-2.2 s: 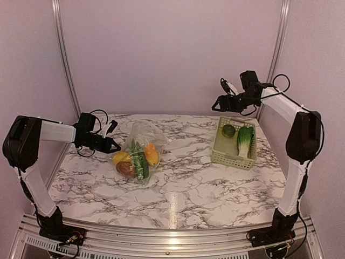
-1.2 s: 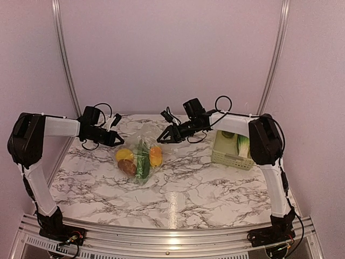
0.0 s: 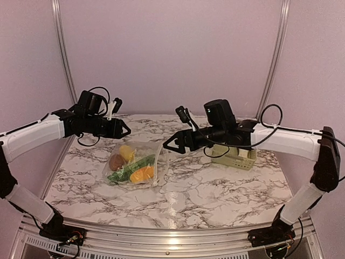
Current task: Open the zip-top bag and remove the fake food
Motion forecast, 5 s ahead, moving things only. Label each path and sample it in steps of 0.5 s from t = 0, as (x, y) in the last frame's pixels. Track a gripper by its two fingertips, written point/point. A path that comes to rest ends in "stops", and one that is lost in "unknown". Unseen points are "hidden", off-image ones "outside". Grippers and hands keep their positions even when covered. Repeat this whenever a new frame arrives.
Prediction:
clear zip-top bag: (136, 164) (136, 164) (136, 164) (137, 164) (146, 168) (145, 171) (142, 175) (141, 175) (141, 173) (140, 171) (140, 165)
orange fake mango: (142, 174) (142, 174) (142, 174) (143, 174) (154, 178) (148, 182) (141, 186) (139, 185) (149, 174) (171, 151) (201, 137)
dark green fake cucumber: (134, 169) (134, 169) (134, 169) (133, 169) (144, 172) (140, 174) (136, 177) (135, 178) (136, 177) (139, 176) (140, 173)
light green fake cucumber: (129, 168) (129, 168) (129, 168) (130, 169) (138, 171) (136, 173) (134, 174) (133, 174) (133, 174) (133, 174) (135, 171)
yellow fake lemon: (127, 153) (127, 153) (127, 153) (128, 153) (137, 158) (138, 158) (139, 157) (139, 157) (138, 155) stops
brown fake potato: (117, 162) (117, 162) (117, 162) (118, 162) (128, 164) hidden hidden hidden hidden (125, 164) (125, 163)
robot's left gripper: (123, 131)/(130, 132) (151, 145)/(161, 148) (155, 150)/(164, 154) (159, 152)/(159, 152) (163, 156)/(163, 156) (155, 166)/(155, 166) (149, 172)/(149, 172) (145, 170)/(145, 170) (142, 163)/(142, 163) (140, 161)/(140, 161) (140, 150)/(140, 150)
robot's right gripper: (164, 145)/(176, 142) (194, 124)/(207, 127) (192, 136)/(204, 140) (175, 154)/(183, 154) (168, 157)/(171, 153) (153, 185)/(155, 174) (148, 194)/(149, 180) (146, 191)/(147, 182) (156, 179)/(159, 170) (172, 160)/(178, 155) (223, 125)/(231, 126)

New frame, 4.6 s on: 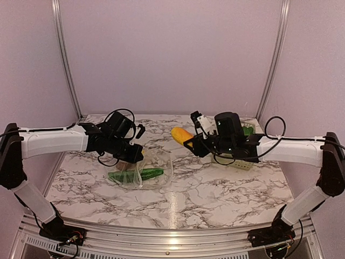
clear zip-top bag: (140, 169) (140, 164) (140, 160) (141, 160) (141, 163) (139, 165) stops
orange fake mango: (183, 137) (208, 136) (224, 138) (224, 140) stops
dark green fake cucumber: (140, 175) (140, 172) (141, 169) (141, 169) (141, 170) (139, 172) (139, 173) (140, 172) (149, 170) (174, 160) (214, 133)
robot's left gripper: (142, 158)/(142, 158) (141, 148)/(141, 148) (142, 148)/(142, 148) (144, 148)/(144, 148) (147, 154)/(147, 154) (149, 156)/(149, 156) (149, 157)/(149, 157) (148, 159)/(148, 159) (147, 162)/(147, 162) (145, 160)/(145, 160) (143, 161)/(143, 161)
robot's right gripper: (185, 143)/(192, 140) (226, 129)/(234, 130) (222, 136)/(232, 136) (220, 130)/(232, 128) (175, 138)/(180, 132) (156, 170)/(158, 163) (151, 172)/(153, 163) (156, 178)/(157, 173) (163, 168)/(164, 166) (190, 173)/(191, 171) (232, 141)/(234, 141)

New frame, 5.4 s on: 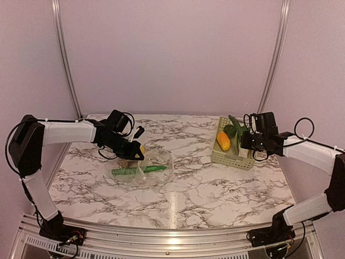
dark green fake cucumber: (239, 130) (235, 138) (233, 141) (233, 141) (233, 141) (233, 141) (233, 141) (233, 141) hidden (233, 141) (232, 141)
light green fake cucumber: (139, 170) (139, 170) (139, 170) (139, 170) (141, 169) (144, 167) (147, 166) (164, 168) (195, 133) (237, 124) (240, 136)
robot's right gripper: (242, 140)/(244, 140) (234, 145)/(246, 148) (192, 137)/(200, 132) (160, 168)/(162, 161) (152, 171)/(156, 163) (155, 174)/(157, 169) (160, 169)/(161, 167) (184, 174)/(185, 172) (209, 146)/(211, 145) (242, 134)/(245, 134) (246, 147)/(248, 148)

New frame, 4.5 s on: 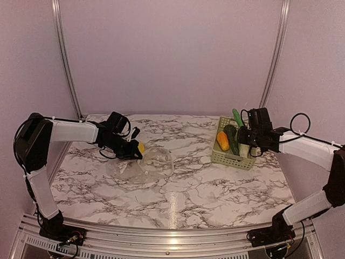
clear zip-top bag: (140, 164) (140, 163) (140, 163) (142, 160) (146, 161) (150, 161) (150, 161) (153, 161) (157, 160) stops
light green fake cucumber: (240, 124) (240, 137) (239, 141) stops
yellow fake lemon: (136, 148) (136, 148) (136, 148) (138, 149) (142, 150) (145, 151) (143, 151) (147, 151) (154, 152) (157, 151) (160, 151)
brown fake potato: (126, 158) (126, 158) (126, 158) (126, 158) (130, 157) (134, 157) (133, 158) (135, 161) (140, 166) stops
robot's left gripper: (141, 158)/(141, 158) (141, 157)/(141, 157) (142, 157)/(142, 157) (149, 151)/(149, 151) (159, 149)/(159, 149) (167, 139)/(170, 139) (124, 133)/(131, 128) (128, 151)/(135, 148) (143, 157)/(147, 156) (147, 158)/(149, 158) (140, 157)/(140, 157)
robot's right gripper: (243, 135)/(245, 135) (245, 148)/(247, 148) (230, 136)/(246, 139) (198, 135)/(206, 135) (172, 144)/(176, 145) (162, 152)/(165, 152) (161, 153)/(167, 155) (158, 154)/(164, 155) (154, 152)/(163, 153) (154, 154)/(162, 153) (158, 154)/(164, 154)

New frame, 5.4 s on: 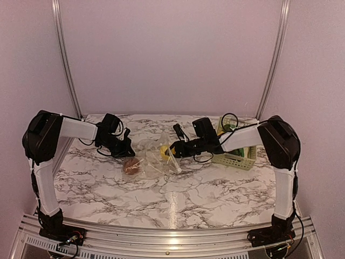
yellow fake lemon: (168, 152) (192, 138) (215, 134) (224, 145) (225, 152) stops
brown fake potato: (132, 166) (132, 166) (132, 166) (132, 166) (132, 165) (132, 165) (132, 164) (133, 164) (131, 164) (134, 165) (151, 165)
robot's left gripper: (134, 155)/(134, 155) (134, 155)/(134, 155) (133, 154)/(133, 154) (133, 154)/(133, 154) (133, 154)/(133, 154) (134, 154)/(134, 154) (135, 152)/(135, 152) (135, 152)/(137, 151) (118, 146)/(125, 142) (122, 167)/(127, 163) (146, 159)/(146, 159)
robot's right gripper: (166, 153)/(172, 152) (190, 138)/(197, 138) (217, 135)/(225, 137) (220, 144)/(228, 145) (217, 133)/(228, 136) (190, 140)/(195, 140) (172, 151)/(175, 151) (162, 154)/(165, 155) (160, 156)/(164, 157) (159, 158)/(164, 159) (158, 159)/(164, 162)

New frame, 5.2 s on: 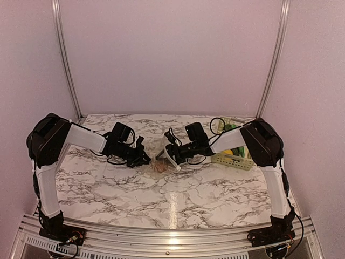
clear zip-top bag: (161, 159) (157, 158) (154, 157) (152, 156) (150, 155) (150, 154) (149, 153) (148, 154) (150, 154) stops
brown fake potato: (160, 165) (166, 162) (174, 158) (196, 141) (224, 128) (223, 136) (221, 140) stops
robot's left gripper: (152, 163)/(152, 163) (149, 162)/(149, 162) (138, 159)/(138, 159) (131, 157)/(131, 157) (128, 158)/(128, 158) (127, 156)/(127, 156) (127, 153)/(127, 153) (128, 150)/(128, 150) (128, 153)/(128, 153) (121, 157)/(129, 152) (105, 123)/(121, 116)
robot's right gripper: (157, 159)/(164, 162) (157, 161)/(165, 161) (165, 160)/(171, 159) (183, 139)/(190, 140) (218, 122)/(226, 124) (218, 131)/(230, 134) (206, 120)/(216, 123) (169, 136)/(179, 137) (174, 143)/(174, 143) (179, 142)/(186, 142) (193, 108)/(207, 110)

